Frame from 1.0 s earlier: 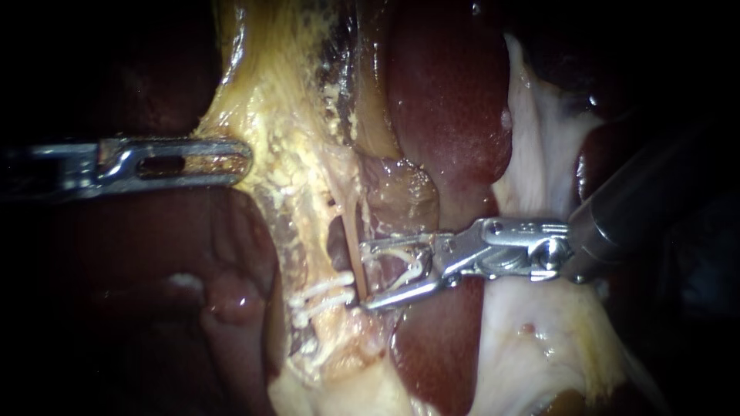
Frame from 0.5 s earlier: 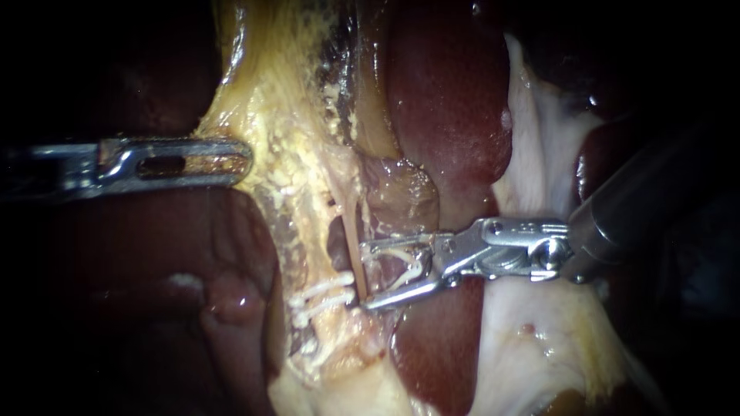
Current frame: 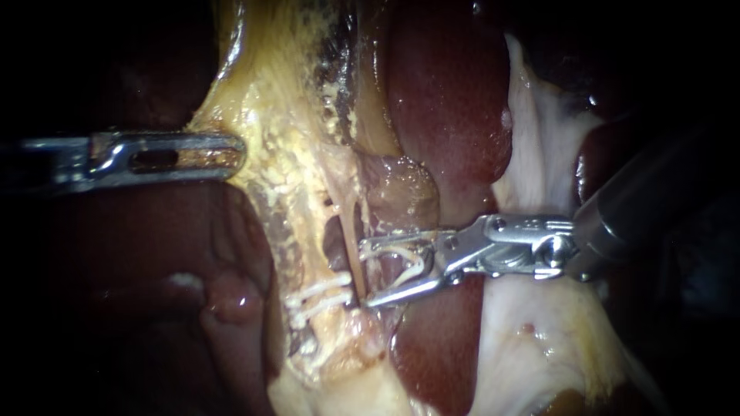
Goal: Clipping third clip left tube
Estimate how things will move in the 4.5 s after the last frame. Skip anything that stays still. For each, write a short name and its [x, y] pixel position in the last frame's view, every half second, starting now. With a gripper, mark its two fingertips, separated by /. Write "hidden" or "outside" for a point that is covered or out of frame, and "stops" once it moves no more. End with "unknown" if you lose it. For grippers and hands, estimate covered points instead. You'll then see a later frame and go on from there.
white surgical clip: [393, 268] [385, 259] [368, 248] [348, 247] [339, 254] [331, 258] [318, 260] [300, 261] [282, 240] [268, 209]
yellowish gallbladder with duct: [306, 149] [301, 146] [298, 145] [297, 147] [297, 148] [296, 148] [296, 148] [295, 148] [293, 143] [287, 132]
left gripper: [244, 148]/[242, 163] [234, 141]/[232, 157] [228, 140]/[225, 156] [227, 144]/[225, 160] [227, 144]/[224, 161] [225, 144]/[223, 160] [225, 143]/[223, 159] [227, 143]/[225, 159] [231, 144]/[228, 160] [227, 138]/[224, 154]
right gripper: [363, 244]/[362, 303] [353, 232]/[351, 296] [334, 221]/[333, 286] [317, 222]/[314, 281] [309, 229]/[306, 287] [303, 234]/[299, 290] [292, 238]/[285, 291] [279, 241]/[267, 290] [264, 225]/[248, 262] [253, 199]/[233, 223]

